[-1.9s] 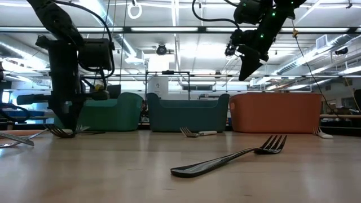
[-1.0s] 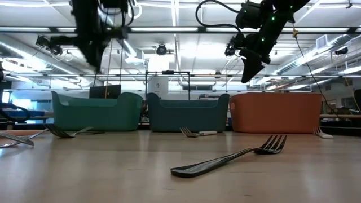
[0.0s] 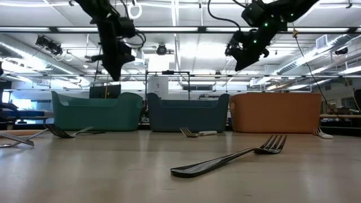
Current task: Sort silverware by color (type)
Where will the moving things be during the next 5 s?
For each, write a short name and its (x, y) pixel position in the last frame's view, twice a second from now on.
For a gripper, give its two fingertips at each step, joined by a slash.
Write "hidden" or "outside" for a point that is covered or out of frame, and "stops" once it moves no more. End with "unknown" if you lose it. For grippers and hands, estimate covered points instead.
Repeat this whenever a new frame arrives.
white-handled fork: (111, 76) (110, 85) (110, 92) hidden hidden hidden hidden hidden hidden hidden hidden
robot's left gripper: (117, 82)/(117, 82) (115, 92)/(115, 92) (114, 95)/(115, 95) (112, 93)/(115, 93) (130, 73)/(133, 72) (145, 64)/(148, 62) (147, 60)/(149, 57) (141, 58)/(142, 56) (147, 55)/(148, 52) (152, 53)/(153, 51) (153, 53)/(154, 50)
robot's right gripper: (236, 70)/(239, 69) (238, 68)/(241, 68) (240, 72)/(244, 71) (242, 72)/(245, 71) (256, 63)/(259, 64) (285, 54)/(284, 58) (304, 62)/(302, 68) (345, 47)/(339, 57) outside outside outside

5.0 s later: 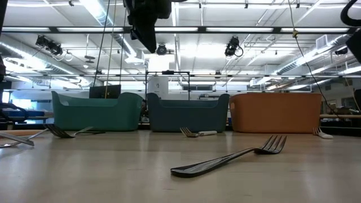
orange-handled fork: hidden hidden (355, 144) (350, 130) (327, 105) (295, 79) (273, 73) hidden hidden hidden hidden
robot's left gripper: (153, 53)/(154, 50) (158, 52)/(159, 49) (159, 51)/(160, 49) (159, 51)/(160, 49) (151, 54)/(151, 51) (158, 55)/(159, 53) (165, 52)/(167, 50) (164, 53)/(167, 51) (152, 58)/(155, 56) (136, 58)/(141, 56) (131, 59)/(136, 57)
robot's right gripper: outside outside outside outside outside (295, 68)/(297, 68) (272, 75)/(273, 74) (271, 90)/(271, 89) (268, 81)/(269, 79) (251, 72)/(253, 71) (249, 70)/(251, 69)

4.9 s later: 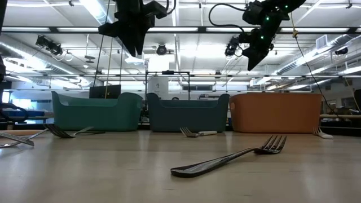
white-handled fork: (199, 133) (199, 133) (199, 133) (199, 133) (194, 128) (174, 105) (154, 82) (132, 69) (116, 76) (112, 83) hidden
robot's left gripper: (134, 57)/(139, 55) (149, 76)/(153, 75) (204, 93)/(212, 88) (194, 126)/(202, 124) (193, 142)/(202, 140) (190, 143)/(190, 143) (173, 96)/(173, 96) (124, 66)/(124, 65) (111, 75)/(111, 75) (107, 87)/(108, 87) (100, 81)/(103, 81)
robot's right gripper: (249, 70)/(251, 69) (248, 71)/(251, 71) (246, 71)/(249, 70) (250, 73)/(253, 72) (252, 73)/(254, 73) (252, 74)/(255, 73) (253, 74)/(255, 73) (255, 75)/(258, 74) stops

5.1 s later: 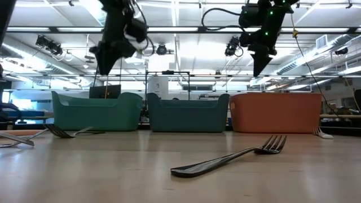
orange-handled fork: (15, 138) (15, 138) (15, 138) (15, 138) (15, 138) (15, 138) (14, 138) (13, 137) (11, 136) (9, 127) (7, 114)
robot's left gripper: (102, 75)/(105, 75) (100, 42)/(104, 39) (61, 7)/(63, 0) outside outside outside outside outside outside outside outside
robot's right gripper: (255, 76)/(256, 76) (244, 69)/(245, 70) (241, 66)/(243, 67) (238, 62)/(240, 63) (229, 53)/(232, 56) (228, 48)/(231, 51) stops

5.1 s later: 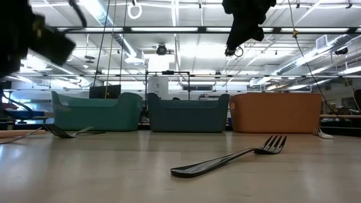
orange-handled fork: (7, 112) (102, 70) (168, 42) (181, 36) (192, 41) (218, 51) (243, 61) (266, 78) (275, 92) hidden hidden
robot's left gripper: outside (114, 48)/(115, 46) (177, 34)/(178, 31) (181, 29)/(182, 26) (181, 29)/(182, 27) (179, 31)/(182, 28) (180, 24)/(182, 20) (179, 28)/(181, 25) (172, 43)/(174, 40) (170, 47)/(172, 44) (168, 48)/(171, 45)
robot's right gripper: (228, 44)/(230, 48) (229, 26)/(230, 33) (207, 12)/(208, 18) (185, 24)/(189, 31) (175, 31)/(179, 38) (183, 34)/(184, 36) (230, 47)/(230, 48) (267, 81)/(267, 81) (274, 96)/(274, 94) (271, 90)/(271, 87) (260, 71)/(261, 69)

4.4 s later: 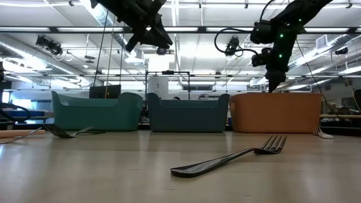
robot's left gripper: (170, 47)/(172, 44) (168, 48)/(171, 45) (157, 64)/(160, 61) (115, 82)/(120, 80) (95, 108)/(100, 108) (56, 106)/(59, 108) (37, 102)/(42, 103) (83, 120)/(88, 119) (79, 129)/(84, 130) (77, 140)/(82, 141) (85, 135)/(85, 135)
robot's right gripper: (270, 92)/(271, 90) (262, 74)/(263, 71) (259, 70)/(260, 68) (256, 70)/(258, 68) (262, 72)/(264, 70) stops

